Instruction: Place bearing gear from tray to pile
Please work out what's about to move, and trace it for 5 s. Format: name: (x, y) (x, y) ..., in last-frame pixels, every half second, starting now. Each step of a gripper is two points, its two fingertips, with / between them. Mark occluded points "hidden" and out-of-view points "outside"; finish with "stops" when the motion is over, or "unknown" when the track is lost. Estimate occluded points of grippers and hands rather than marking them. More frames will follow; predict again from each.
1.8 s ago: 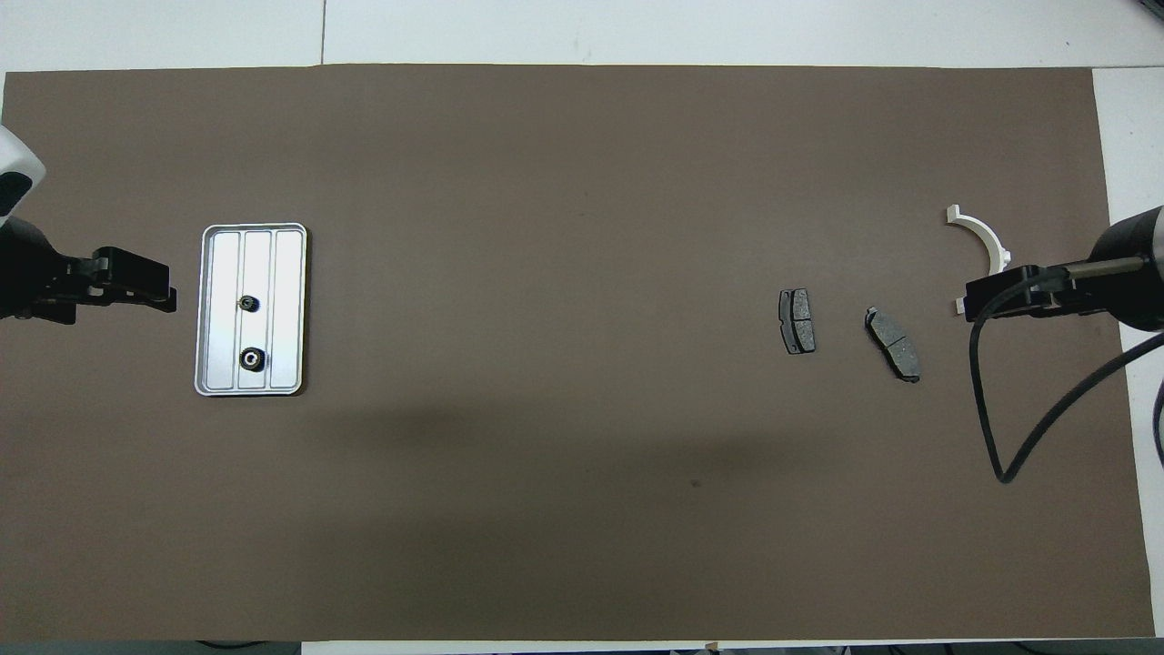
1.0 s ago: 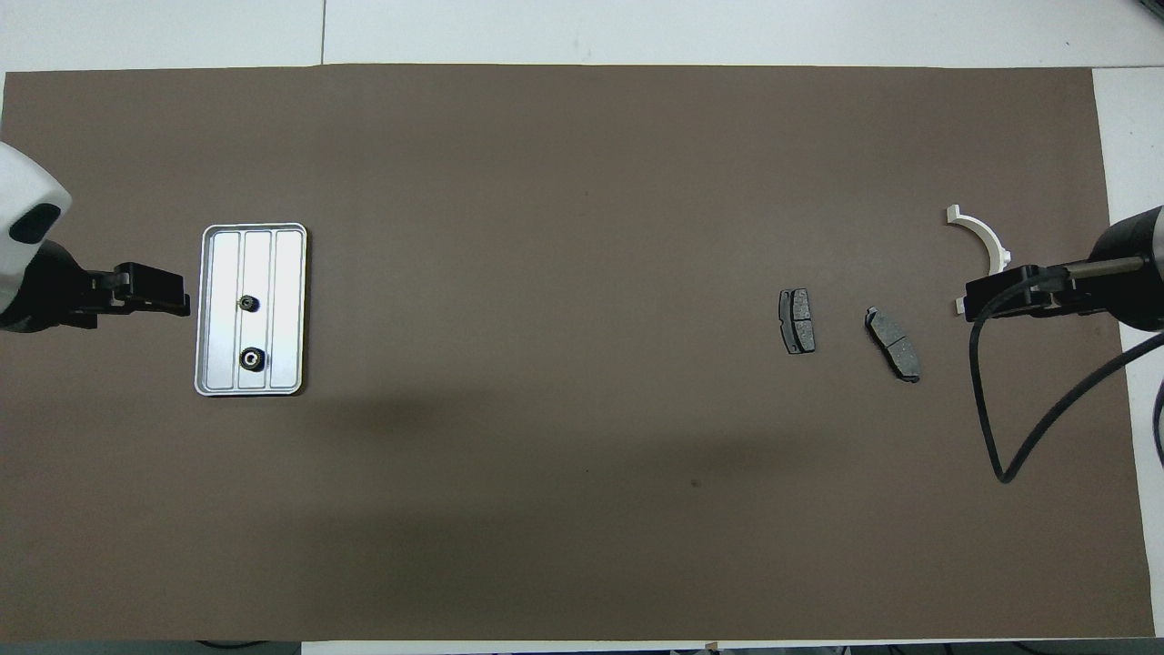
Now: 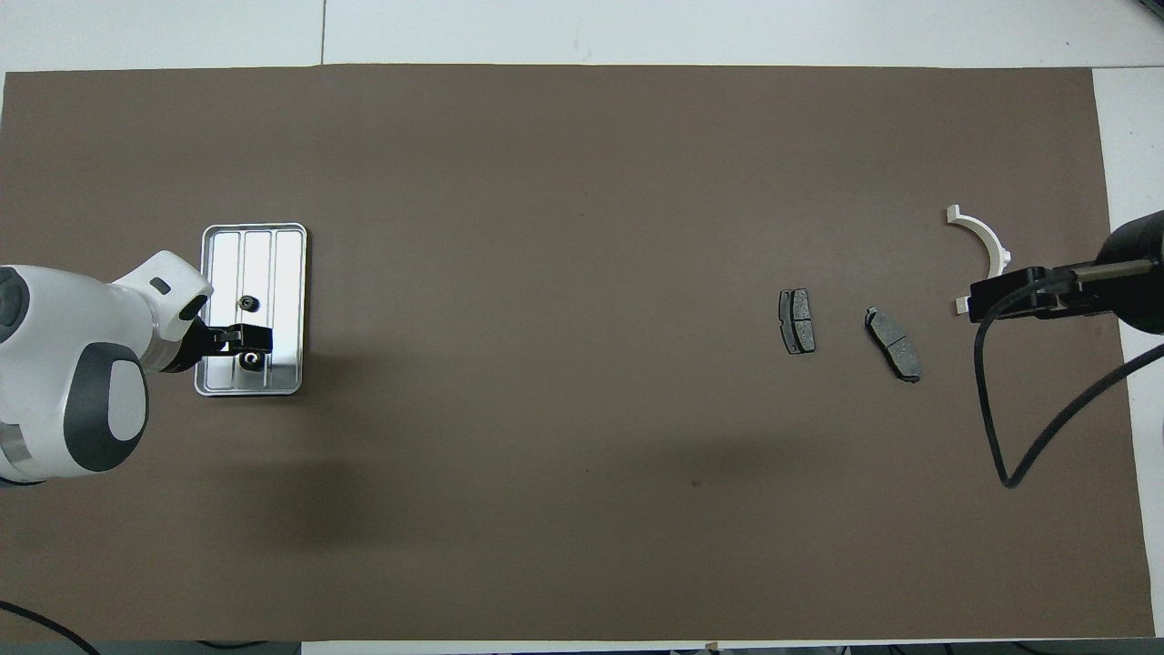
larger black bearing gear: (253, 358) (253, 358) (253, 358) (252, 357) (247, 351) hidden hidden hidden (527, 331) (527, 331) hidden
robot's left gripper: (261, 343)/(195, 350) (269, 356)/(206, 364) (274, 362)/(211, 369) (262, 364)/(235, 367) (245, 331)/(222, 334) (428, 311)/(405, 320) (545, 338)/(525, 348) (544, 324)/(510, 341) (357, 257)/(288, 279) (232, 283)/(164, 294) (248, 296)/(188, 306)
robot's right gripper: (1084, 302)/(977, 309) (1066, 296)/(963, 302) (985, 286)/(900, 290) (917, 267)/(840, 268) (915, 267)/(838, 267) (915, 267)/(838, 267) (917, 266)/(840, 267) (920, 266)/(844, 266) (885, 272)/(809, 266) (679, 324)/(612, 299) (578, 352)/(519, 322)

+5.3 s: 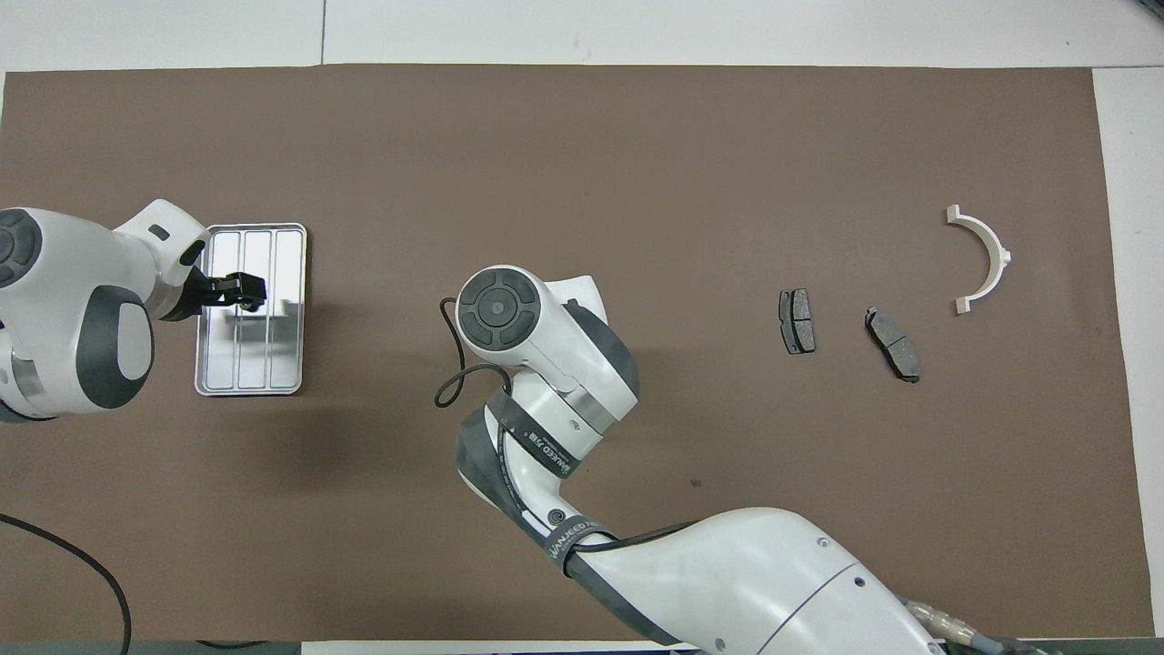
smaller black bearing gear: (247, 302) (247, 302) (243, 297) (210, 249) (224, 247) hidden hidden hidden hidden (553, 344) hidden
robot's left gripper: (254, 295)/(195, 305) (259, 296)/(210, 305) (250, 297)/(234, 301) (213, 249)/(196, 253) (234, 250)/(217, 254) (468, 289)/(452, 297) (548, 322)/(534, 330) (555, 334)/(540, 341) (559, 334)/(534, 346) (359, 231)/(284, 267) (126, 286)/(29, 307)
robot's right gripper: (569, 354)/(513, 326) (555, 353)/(504, 329) (556, 343)/(506, 318) (546, 333)/(522, 321) (617, 292)/(595, 283) (821, 209)/(793, 210) (868, 204)/(844, 208) (857, 207)/(832, 211) (874, 203)/(815, 214) (811, 234)/(740, 229) (609, 338)/(549, 308)

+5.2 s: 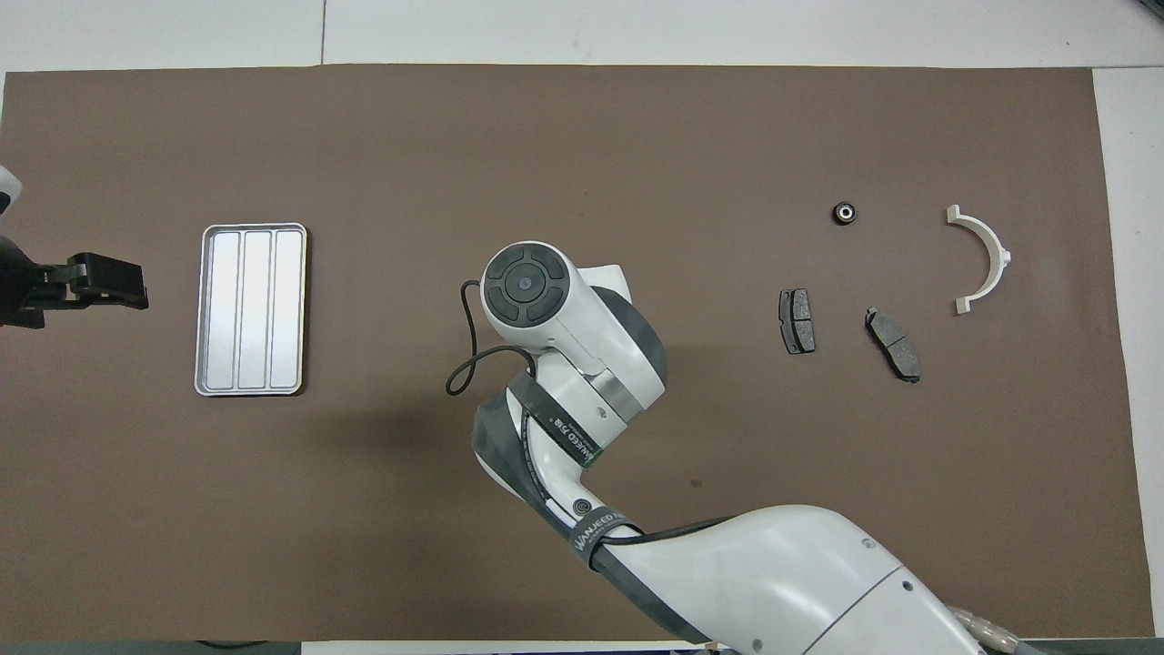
robot's right gripper: (589, 350)/(534, 318) (582, 339)/(530, 305) (585, 349)/(537, 318) (565, 342)/(547, 331) (601, 321)/(588, 313) (793, 222)/(776, 220) (798, 229)/(782, 229) (808, 228)/(772, 228) (848, 217)/(783, 216) (897, 218)/(822, 216) (1079, 333)/(964, 332)

